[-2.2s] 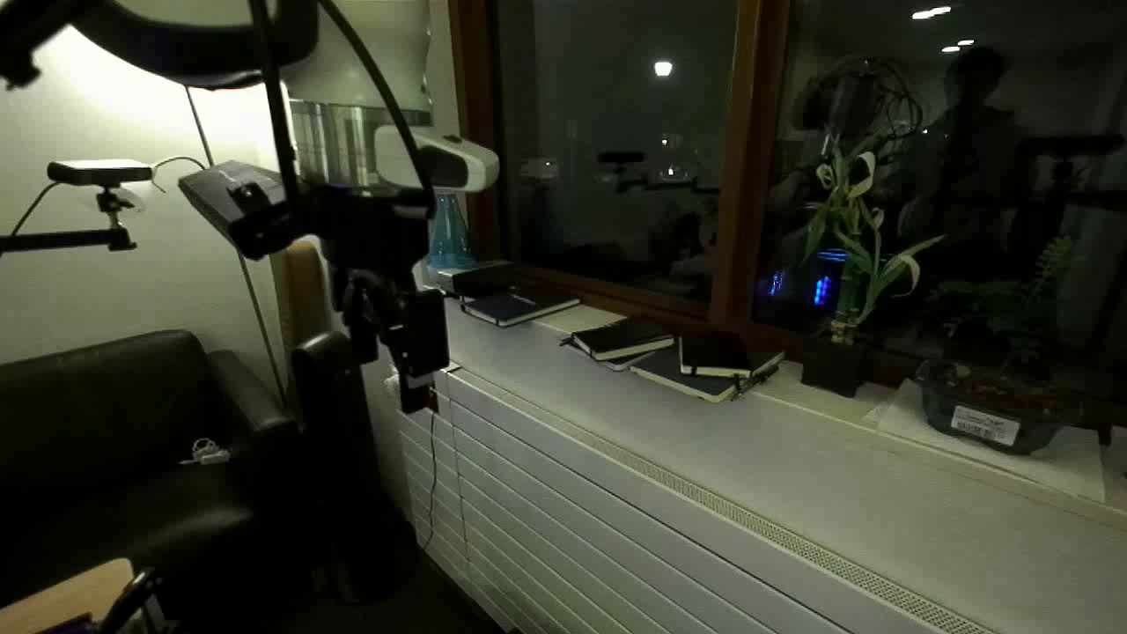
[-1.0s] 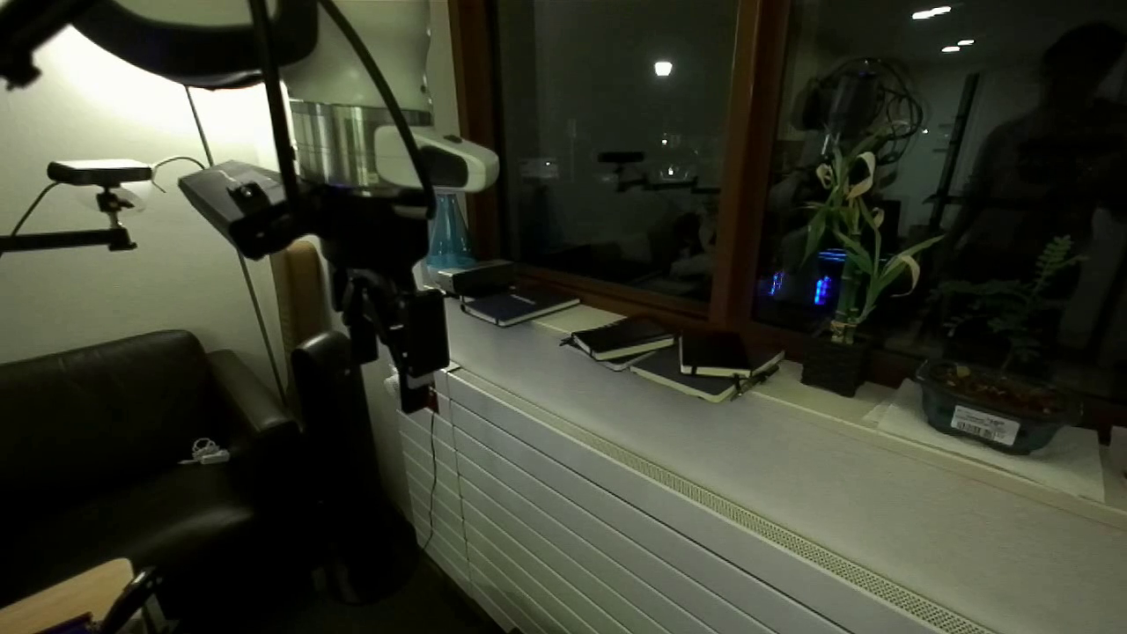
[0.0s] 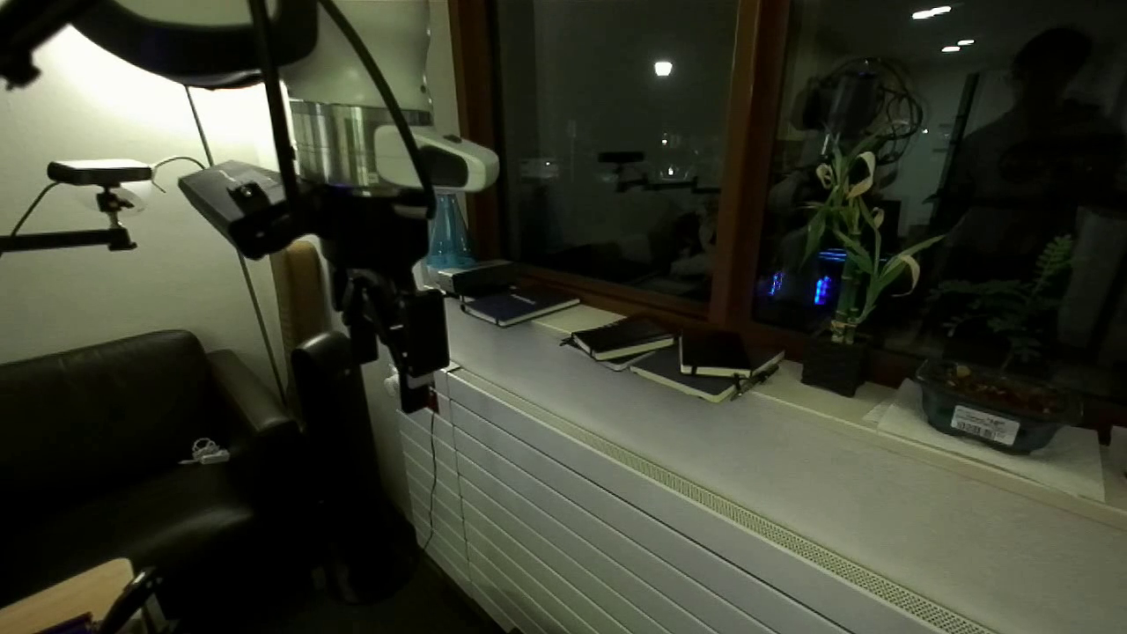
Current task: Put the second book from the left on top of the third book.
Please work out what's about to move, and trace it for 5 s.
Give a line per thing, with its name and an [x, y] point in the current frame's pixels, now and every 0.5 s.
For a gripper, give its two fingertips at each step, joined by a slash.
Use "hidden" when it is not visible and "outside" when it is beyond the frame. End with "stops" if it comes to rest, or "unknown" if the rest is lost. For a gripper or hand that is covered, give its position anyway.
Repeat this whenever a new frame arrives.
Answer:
gripper: [414, 409]/[369, 366] [414, 407]/[369, 365] [455, 357]/[403, 334] [478, 339]/[426, 330] [485, 342]/[431, 347] [505, 320]/[455, 343] [483, 307]/[439, 334] [450, 296]/[414, 332] [450, 286]/[424, 330] [466, 295]/[443, 340] [482, 295]/[467, 341]

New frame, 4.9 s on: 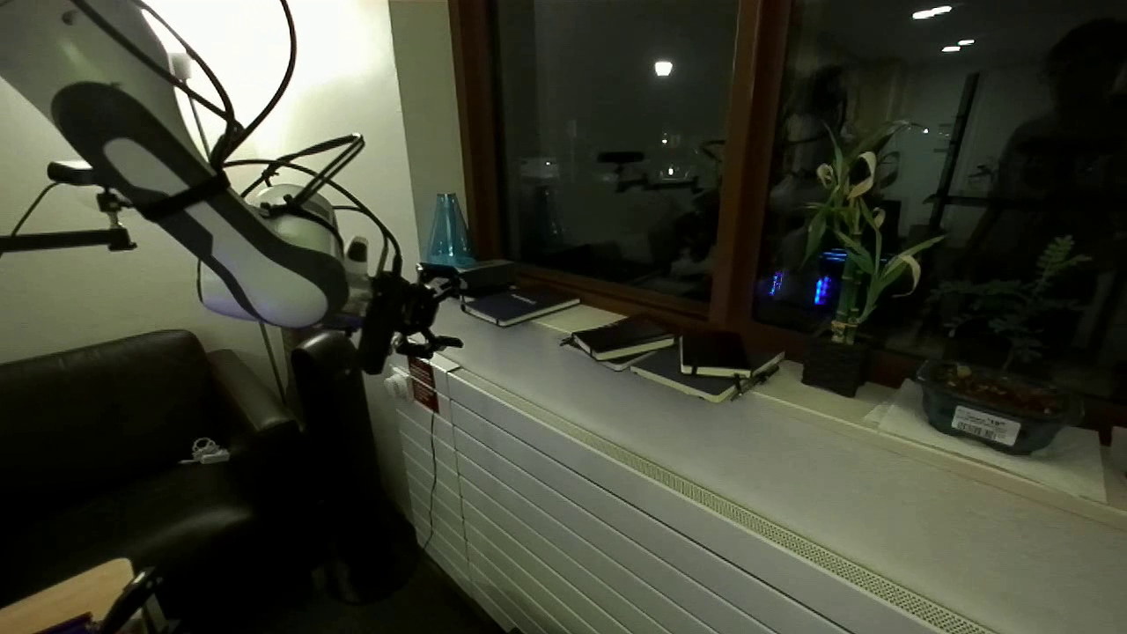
gripper: [478, 294]/[462, 340] [487, 300]/[474, 346] [466, 293]/[454, 337] [450, 285]/[438, 329] [450, 287]/[438, 331] [455, 294]/[446, 337] [460, 288]/[460, 331] [474, 296]/[475, 337] [493, 278]/[496, 319] [491, 273]/[495, 312] [487, 278]/[491, 307]

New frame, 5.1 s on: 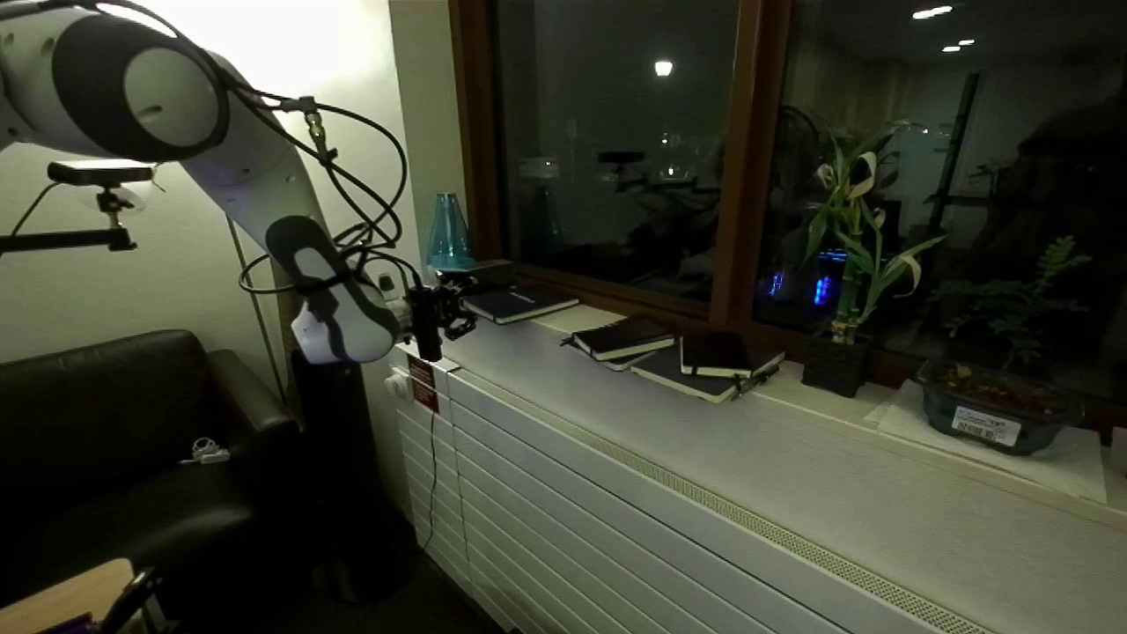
dark blue hardcover notebook: [518, 301] [514, 298] [514, 298] [513, 295] [507, 282] [511, 282] [532, 291] [555, 297] [559, 292] [558, 284] [550, 288]
gripper: [487, 282]/[490, 306] [485, 292]/[486, 300] [486, 293]/[487, 301] [486, 293]/[487, 301] [478, 276]/[480, 284] [478, 278]/[480, 287] [500, 289]/[502, 299] [522, 292]/[524, 302] [531, 288]/[533, 298] [523, 279]/[525, 290] [509, 279]/[511, 290]

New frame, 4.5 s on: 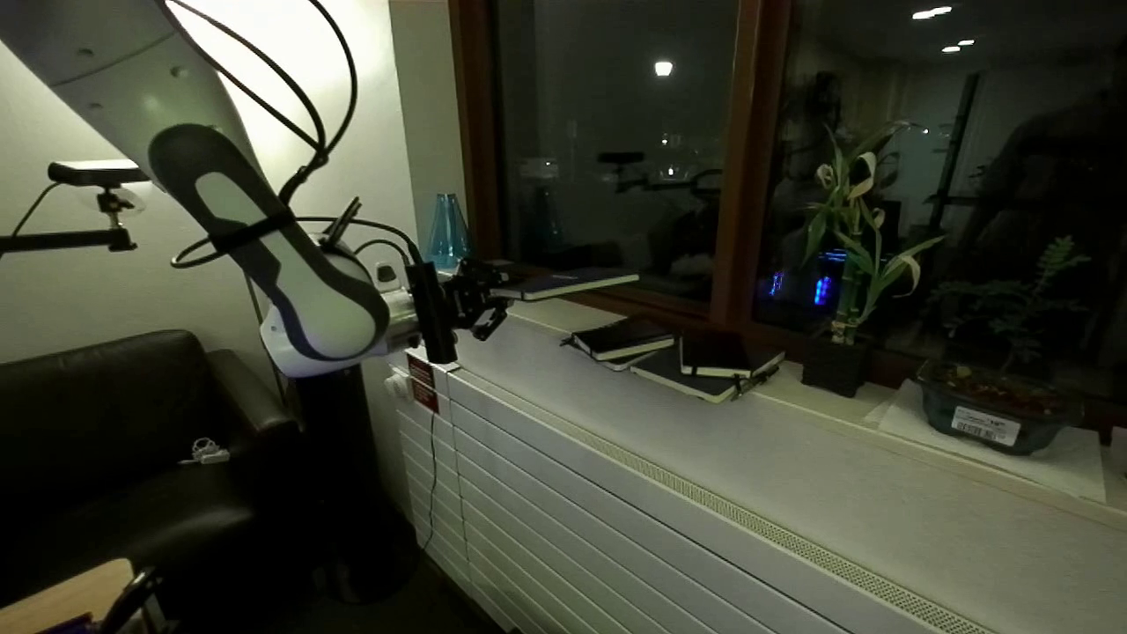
dark blue hardcover notebook: [558, 284] [550, 288] [556, 294] [569, 292] [586, 294] [601, 303] [607, 309] [609, 311] [611, 312] [601, 299] [592, 286]
gripper: [521, 279]/[523, 290] [509, 279]/[510, 290] [521, 281]/[521, 291] [531, 278]/[530, 287] [554, 276]/[552, 286] [567, 287]/[565, 297] [571, 295]/[569, 305] [569, 299]/[568, 310] [573, 299]/[572, 310] [567, 289]/[566, 299] [552, 275]/[552, 286]

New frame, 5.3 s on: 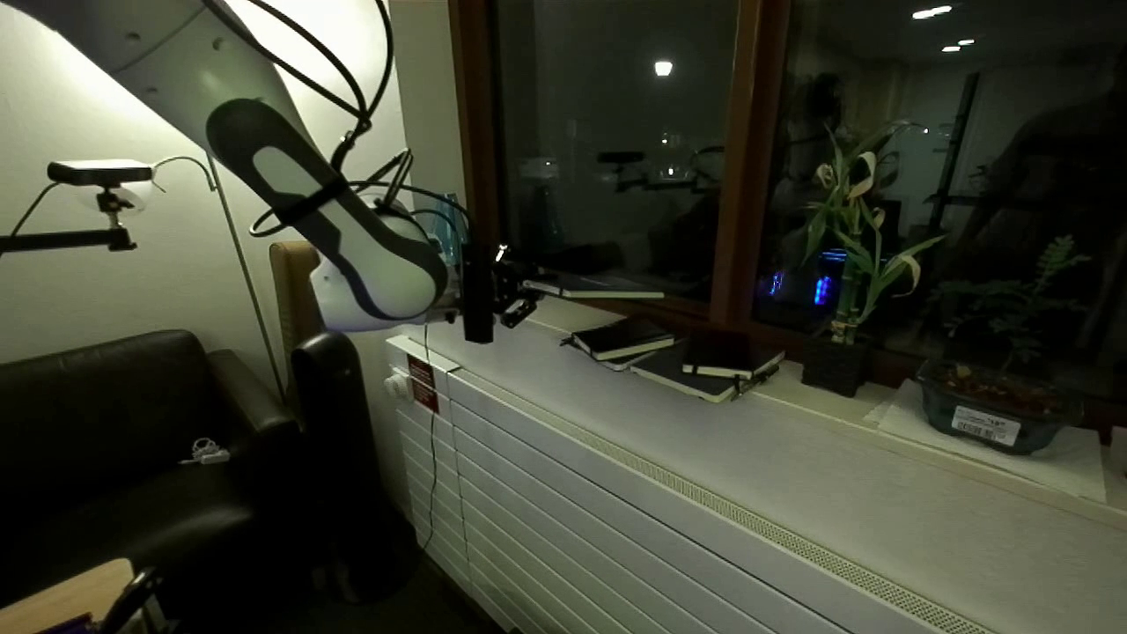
dark blue hardcover notebook: [592, 284] [608, 287] [616, 295] [615, 306] [609, 326] stops
gripper: [555, 276]/[555, 287] [571, 281]/[571, 292] [581, 279]/[581, 291] [575, 266]/[576, 302] [524, 261]/[522, 310] [490, 262]/[483, 307] [472, 275]/[453, 312] [422, 290]/[397, 315] [324, 305]/[297, 322] [311, 306]/[294, 320] [323, 299]/[317, 312]

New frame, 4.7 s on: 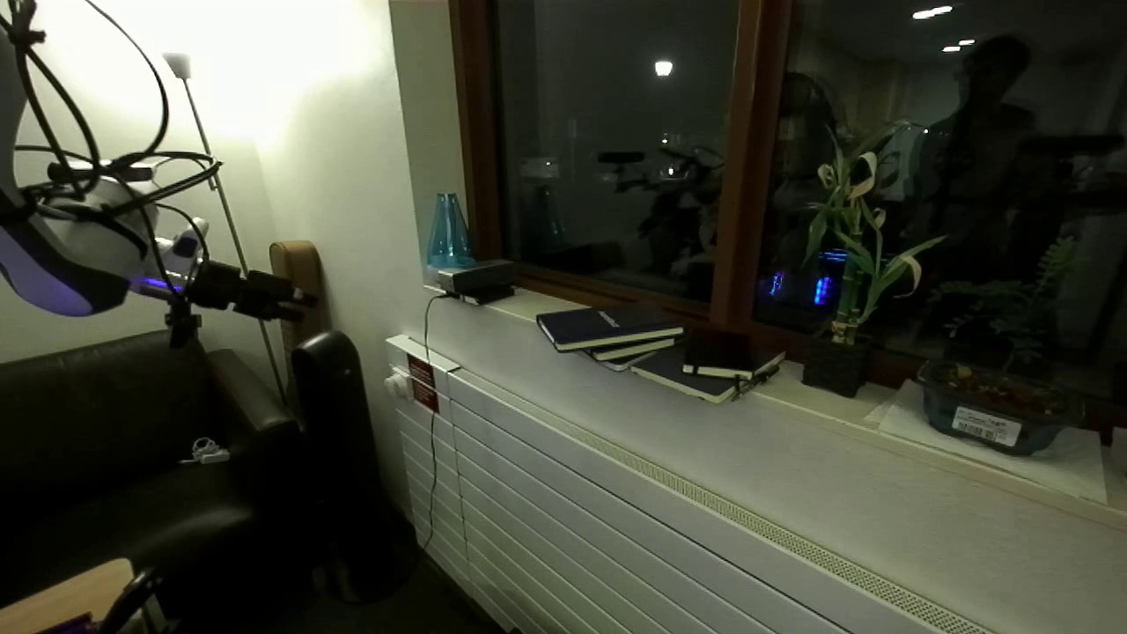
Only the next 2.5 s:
gripper: [317, 302]/[305, 316] [331, 297]/[329, 308] [340, 276]/[345, 284] [341, 260]/[350, 265] [333, 259]/[344, 263] [323, 256]/[338, 257]

